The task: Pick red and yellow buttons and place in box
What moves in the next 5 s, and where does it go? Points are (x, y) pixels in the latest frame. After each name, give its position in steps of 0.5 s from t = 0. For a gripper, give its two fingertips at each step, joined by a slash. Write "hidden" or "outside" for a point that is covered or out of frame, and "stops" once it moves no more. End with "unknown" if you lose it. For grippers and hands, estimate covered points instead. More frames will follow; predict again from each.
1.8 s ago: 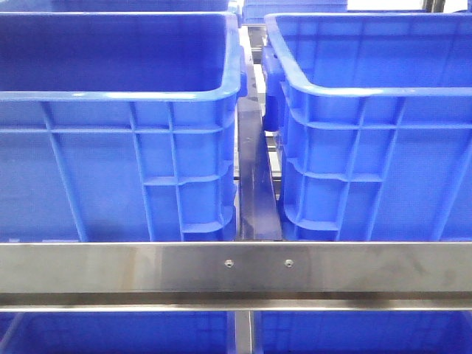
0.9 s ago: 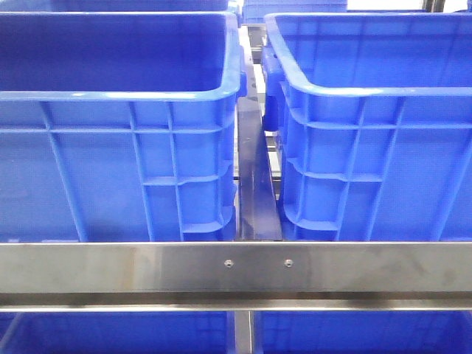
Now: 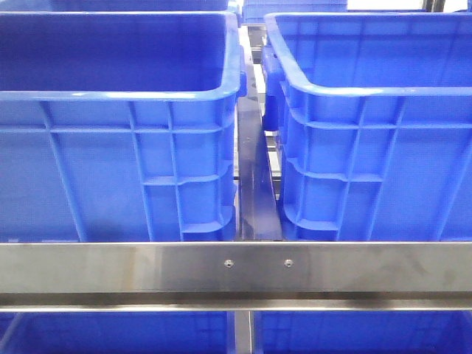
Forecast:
left gripper: outside outside outside outside (41, 136)/(96, 128) (58, 162)/(100, 156) (67, 154)/(95, 149) (71, 87)/(93, 83) outside outside outside

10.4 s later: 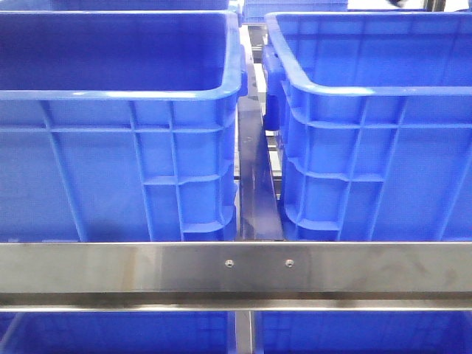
red push button: (397, 1) (471, 46) (462, 78) hidden hidden (460, 99) stops
right gripper: outside outside (453, 58)/(471, 59) (442, 88)/(471, 89) (435, 94)/(471, 96) (432, 70)/(471, 71) outside outside outside outside outside

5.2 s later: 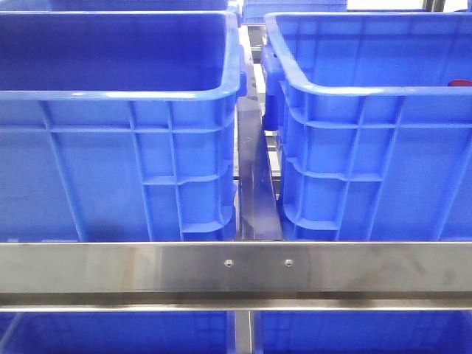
yellow push button: hidden hidden hidden hidden hidden (10, 42) (34, 1) hidden hidden hidden hidden
left gripper: outside (0, 75)/(7, 71) (0, 113)/(10, 108) (0, 144)/(13, 139) (0, 110)/(10, 105) (0, 76)/(7, 71) outside outside outside outside outside

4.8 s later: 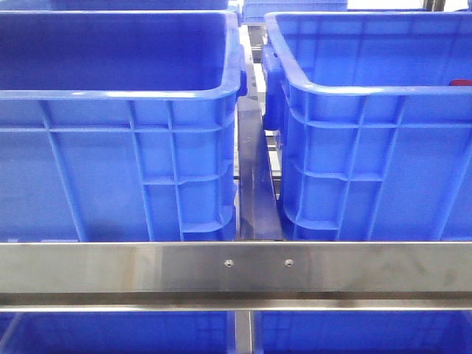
yellow push button: hidden hidden hidden hidden hidden hidden hidden hidden (405, 53) (389, 90) hidden
right gripper: outside outside outside outside outside outside outside outside (397, 30)/(423, 31) (373, 74)/(402, 75) (367, 85)/(402, 87)

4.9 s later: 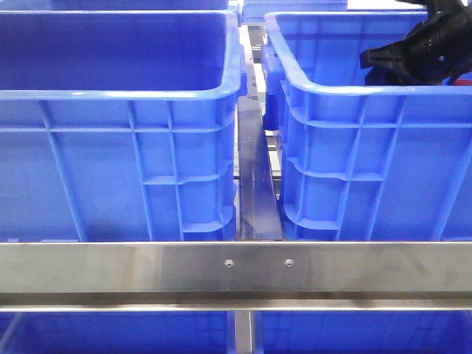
right gripper: (369, 86)/(400, 87) (360, 84)/(410, 86) (386, 30)/(438, 29) outside outside outside outside outside outside outside outside

